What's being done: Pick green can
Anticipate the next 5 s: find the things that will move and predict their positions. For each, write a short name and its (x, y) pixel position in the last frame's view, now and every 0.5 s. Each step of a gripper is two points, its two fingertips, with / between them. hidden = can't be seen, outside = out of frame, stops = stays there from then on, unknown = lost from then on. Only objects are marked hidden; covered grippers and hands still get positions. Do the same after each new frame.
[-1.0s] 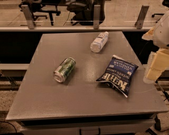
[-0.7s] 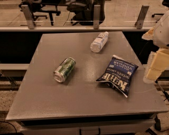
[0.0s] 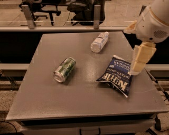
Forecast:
green can: (65, 70) (65, 70) (65, 70) (65, 70) (65, 70) (65, 70) (65, 70) (65, 70) (65, 70) (64, 64) (63, 58)
robot gripper: (124, 32)/(133, 74) (107, 33)/(120, 72) (92, 36)/(108, 71) (77, 39)/(97, 70) (63, 44)/(87, 71) (54, 50)/(81, 73) (48, 56)/(78, 76) (51, 64)/(74, 77) (55, 71)/(69, 78) (54, 64)/(68, 72) (53, 57)/(67, 65)

